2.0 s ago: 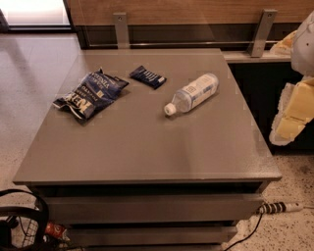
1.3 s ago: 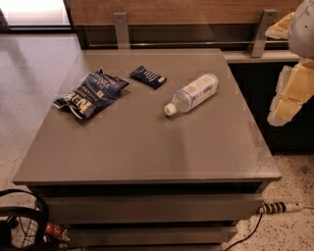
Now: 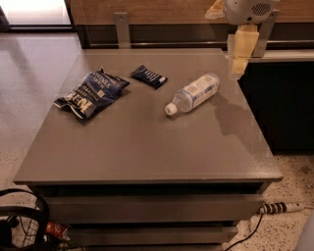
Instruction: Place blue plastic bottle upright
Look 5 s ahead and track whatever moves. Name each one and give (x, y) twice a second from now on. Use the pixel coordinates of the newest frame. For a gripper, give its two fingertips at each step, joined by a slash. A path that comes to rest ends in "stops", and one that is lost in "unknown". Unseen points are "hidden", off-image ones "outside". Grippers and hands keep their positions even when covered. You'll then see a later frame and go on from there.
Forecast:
robot gripper with yellow fingers: (235, 76)/(207, 17) (222, 82)/(191, 29) (220, 87)/(187, 40) (216, 88)/(184, 40) (212, 90)/(181, 40) (209, 96)/(174, 52) (206, 103)/(167, 63) (208, 105)/(167, 69) (211, 108)/(169, 73) (212, 113)/(172, 80) (208, 113)/(176, 86)

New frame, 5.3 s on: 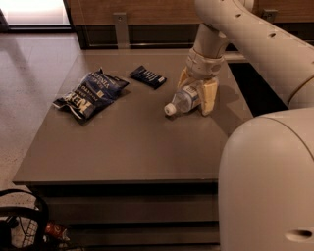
clear plastic bottle with blue and white label: (193, 94) (193, 94) (192, 93) (193, 93) (194, 87) (196, 76) (205, 64) (212, 55) (217, 55) (222, 54) (222, 55)
robot gripper with yellow fingers: (205, 114)/(178, 90) (198, 106)/(182, 89) (197, 106)/(181, 88) (198, 106)/(182, 88) (197, 101)/(184, 81) (200, 90)/(187, 70) (207, 79)/(195, 57) (212, 72)/(202, 49) (215, 73)/(206, 48) (218, 74)/(211, 47) (217, 75)/(211, 46)

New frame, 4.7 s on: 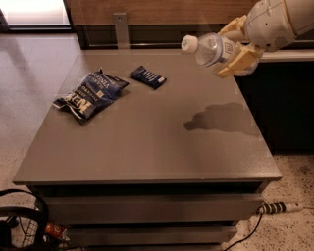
clear plastic bottle with blue and white label: (223, 54) (221, 56) (218, 57) (217, 56) (217, 50) (214, 47) (212, 46) (214, 49) (217, 52) (214, 55) (210, 59)
robot gripper with yellow fingers: (219, 75)/(212, 46) (216, 75)/(211, 47) (213, 76)/(210, 47) (210, 75)/(209, 46) (208, 69)/(209, 43) (202, 64)/(206, 41) (200, 60)/(206, 40) (202, 60)/(209, 42) (204, 62)/(211, 45) (201, 63)/(209, 48) (197, 68)/(205, 52)

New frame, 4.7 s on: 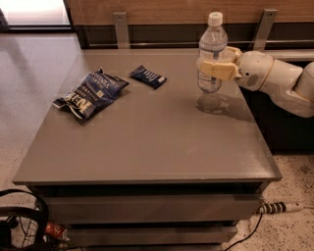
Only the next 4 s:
clear plastic bottle with blue and white label: (212, 56) (208, 61) (208, 65) (208, 69) (209, 72) (211, 74) (210, 74) (210, 72) (210, 69)
robot gripper with yellow fingers: (199, 64)/(208, 49) (196, 70)/(204, 54) (195, 74)/(204, 58) (196, 77)/(205, 61) (196, 78)/(206, 64) (198, 79)/(209, 66) (197, 79)/(208, 65) (197, 79)/(209, 65) (195, 80)/(211, 63)

